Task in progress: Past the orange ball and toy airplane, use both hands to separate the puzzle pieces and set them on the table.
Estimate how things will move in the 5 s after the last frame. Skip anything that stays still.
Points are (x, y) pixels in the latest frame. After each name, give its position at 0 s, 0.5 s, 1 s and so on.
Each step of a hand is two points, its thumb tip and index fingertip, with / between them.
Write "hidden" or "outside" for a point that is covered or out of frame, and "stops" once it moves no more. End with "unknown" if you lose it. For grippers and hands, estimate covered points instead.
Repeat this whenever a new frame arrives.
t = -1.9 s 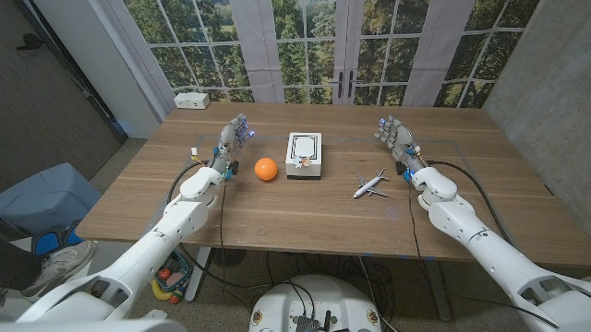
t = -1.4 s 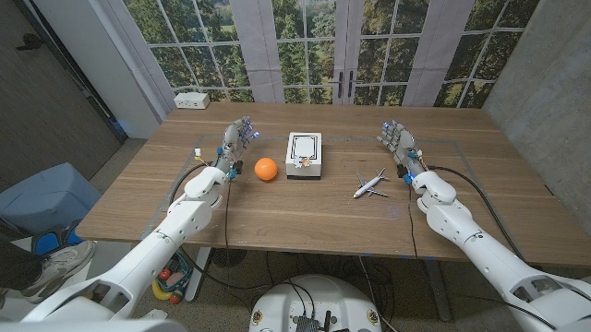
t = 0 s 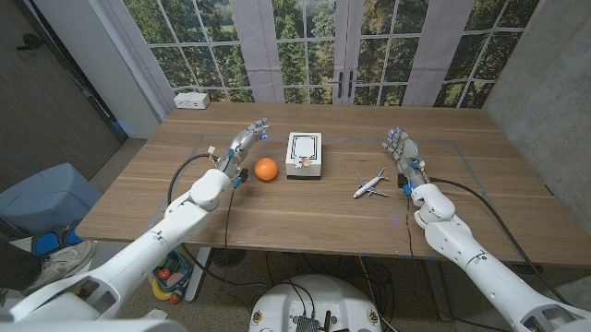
left robot hand: (266, 136)/(267, 119) (276, 133)/(275, 119) (284, 139)/(283, 124) (288, 148)/(288, 129) (290, 158)/(291, 135) (287, 167)/(289, 140) (284, 174)/(287, 149) (291, 174)/(294, 151) (296, 172)/(298, 156) (293, 169)/(298, 160) (292, 165)/(296, 160)
right robot hand: (382, 143)/(391, 130) (386, 145)/(393, 133) (390, 148)/(398, 136) (392, 152)/(400, 140) (394, 154)/(403, 142) (396, 156)/(405, 145) (398, 158)/(407, 147) (401, 159)/(410, 148) (405, 160)/(414, 150) stops

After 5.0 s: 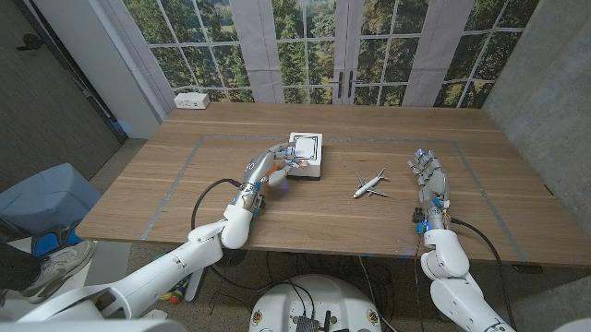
light blue puzzle piece: (295, 162) (294, 156) (293, 149) (293, 143) (294, 137) (297, 133) (301, 130) (307, 128) (312, 126) (318, 126) (321, 127)
orange puzzle piece: (303, 163) (301, 156) (300, 149) (300, 142) (300, 136) (303, 132) (308, 129) (313, 126) (319, 125) (324, 125) (329, 127)
left robot hand: (292, 165)/(296, 160) (290, 158)/(295, 154) (289, 152)/(295, 148) (288, 146)/(295, 142) (289, 141)/(295, 136) (293, 136)/(297, 131) (298, 132)/(301, 128) (303, 129)/(307, 125) (308, 127)/(313, 124) (313, 128)/(319, 124) (317, 129)/(323, 125)
right robot hand: (408, 161)/(417, 151) (407, 160)/(416, 150) (406, 157)/(414, 146) (403, 148)/(410, 139) (396, 141)/(403, 132) (383, 139)/(393, 126) (373, 138)/(382, 123) (365, 138)/(374, 123) (358, 138)/(364, 123) (353, 138)/(357, 124) (348, 138)/(353, 124)

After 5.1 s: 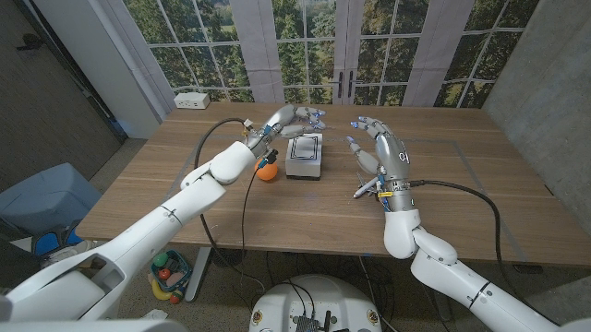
light blue puzzle piece: (322, 127) (326, 129) (330, 131) (331, 133) (332, 134) (333, 135) (334, 135) (333, 134) (330, 131) (327, 130) (322, 132)
orange puzzle piece: (330, 127) (333, 129) (337, 131) (339, 132) (340, 133) (341, 134) (342, 134) (342, 135) stops
left robot hand: (318, 129)/(324, 125) (321, 130)/(328, 127) (325, 132)/(331, 129) (327, 133)/(332, 131) (329, 135)/(333, 132) (330, 136)/(334, 133) (331, 136)/(335, 133) (330, 135)/(335, 131) (327, 132)/(333, 128) (324, 131)/(330, 127) (318, 133)/(324, 128)
right robot hand: (347, 138)/(352, 125) (344, 137)/(348, 125) (341, 136)/(344, 125) (338, 136)/(342, 126) (338, 136)/(339, 129) (339, 137)/(339, 131) (339, 137)/(340, 131) (344, 136)/(344, 132) stops

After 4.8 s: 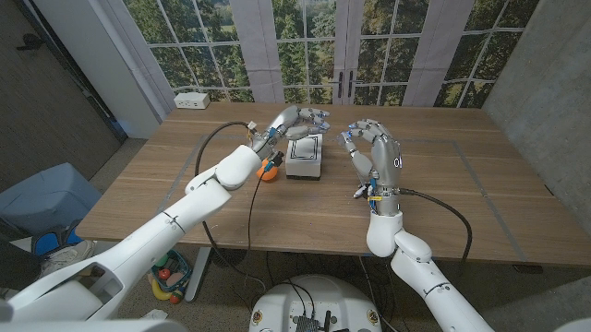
light blue puzzle piece: (325, 131) (317, 133) (308, 136) (302, 142) (300, 149) (298, 154) (295, 158) (293, 161) (293, 174) (297, 193) (297, 193)
orange puzzle piece: (341, 138) (341, 140) (341, 141) (341, 144) (343, 148) (345, 153) (346, 158) (346, 162) (341, 169) stops
left robot hand: (321, 132)/(328, 127) (313, 134)/(319, 130) (305, 137)/(309, 132) (299, 143)/(303, 139) (295, 149)/(301, 146) (293, 154)/(300, 151) (291, 158)/(297, 155) (290, 161)/(295, 158) (290, 166)/(295, 157) (293, 169)/(297, 152) (294, 156)/(296, 138)
right robot hand: (344, 137)/(345, 134) (344, 139)/(345, 135) (344, 140)/(344, 136) (344, 143)/(344, 139) (345, 148)/(345, 144) (348, 153)/(348, 149) (348, 157)/(349, 153) (347, 161)/(350, 157) (347, 160)/(351, 154) (345, 159)/(352, 150) (347, 153)/(354, 144)

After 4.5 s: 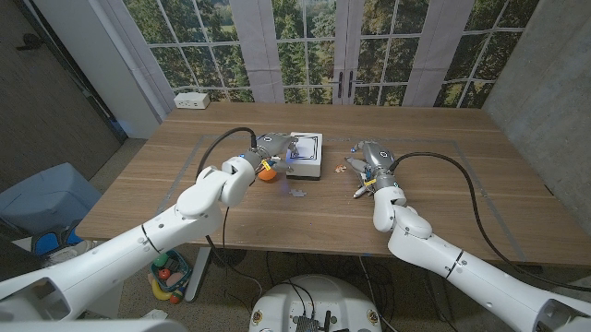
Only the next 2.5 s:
left robot hand: (293, 169)/(297, 152) (294, 156)/(296, 138) (295, 144)/(295, 124) (295, 132)/(294, 111) (292, 124)/(286, 107) (285, 123)/(284, 106)
right robot hand: (345, 159)/(352, 150) (347, 153)/(354, 144) (349, 147)/(357, 137) (351, 141)/(359, 130) (360, 134)/(365, 128) (373, 137)/(373, 124)

